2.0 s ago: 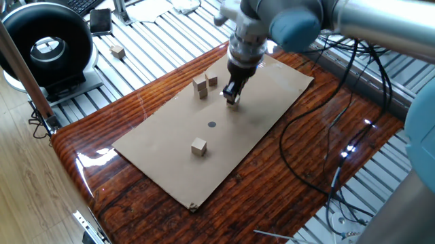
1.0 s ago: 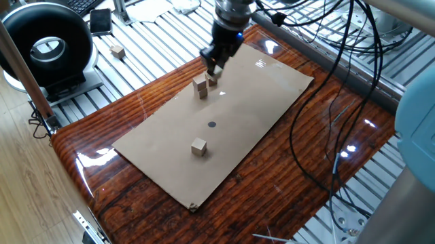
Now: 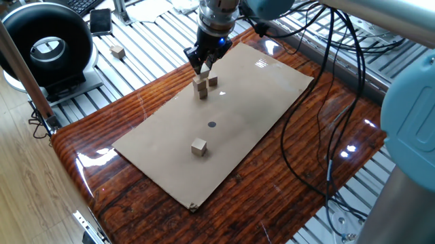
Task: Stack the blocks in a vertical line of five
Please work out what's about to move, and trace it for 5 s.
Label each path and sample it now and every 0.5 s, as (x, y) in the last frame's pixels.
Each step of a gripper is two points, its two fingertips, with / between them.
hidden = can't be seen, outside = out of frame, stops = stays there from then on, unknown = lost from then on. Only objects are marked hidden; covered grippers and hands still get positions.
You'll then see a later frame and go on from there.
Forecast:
wooden block: (203, 71) (203, 71) (203, 71) (203, 71) (203, 71) (200, 74) (200, 74) (202, 75) (202, 75) (205, 77) (211, 78)

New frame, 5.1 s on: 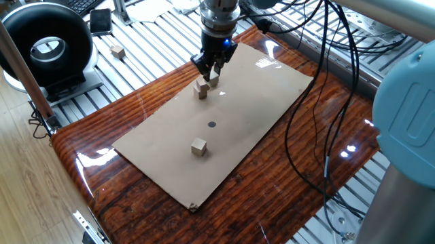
gripper: (210, 77)/(211, 77) (218, 80)/(218, 80) (220, 81)/(220, 81) (217, 80)/(217, 80) (213, 79)/(213, 79) (212, 79)/(213, 79) (217, 77)/(217, 77) (215, 73)/(215, 73) stops

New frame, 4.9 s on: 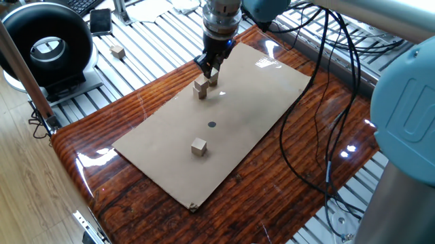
gripper: (211, 73)/(212, 73) (214, 71)/(214, 71) (207, 71)/(208, 71) (204, 73)/(204, 73) (204, 75)/(205, 75) (204, 75)/(204, 75) (203, 75)/(203, 75) (204, 75)/(204, 75) (203, 76)/(204, 76) (199, 78)/(206, 74) (198, 76)/(206, 72)

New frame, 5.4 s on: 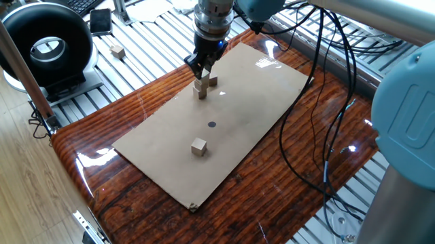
gripper: (197, 77)/(204, 73) (198, 77)/(205, 73) (198, 77)/(206, 73) (197, 78)/(208, 72) (193, 79)/(210, 69) (190, 79)/(212, 65) (191, 78)/(212, 64) (196, 81)/(216, 68) (197, 94)/(219, 80) (191, 122)/(210, 108) (184, 144)/(201, 129)

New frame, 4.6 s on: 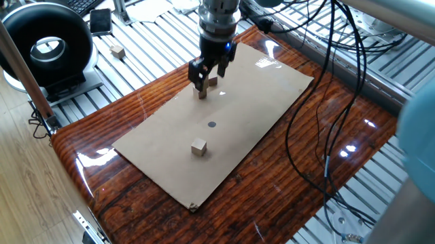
wooden block: (198, 147) (198, 147) (199, 147) (200, 146) (202, 139) (201, 87) (201, 87) (201, 84) (201, 68) stops
gripper: (192, 116)/(212, 102) (185, 140)/(203, 125) (193, 144)/(196, 141) (196, 135)/(196, 135) (195, 94)/(195, 94) (197, 66)/(198, 66) (196, 63)/(196, 62) (196, 66)/(196, 66) (199, 68)/(199, 68) stops

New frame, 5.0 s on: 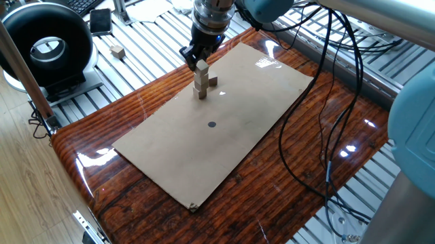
gripper: (203, 70)/(203, 70) (203, 71)/(204, 70) (204, 71)/(204, 71) (204, 71)/(204, 70) (204, 70)/(204, 70) (202, 67)/(202, 66) (199, 66)/(199, 66) (197, 67)/(197, 67) (194, 69)/(201, 65) (187, 72)/(204, 62) (188, 69)/(205, 58)

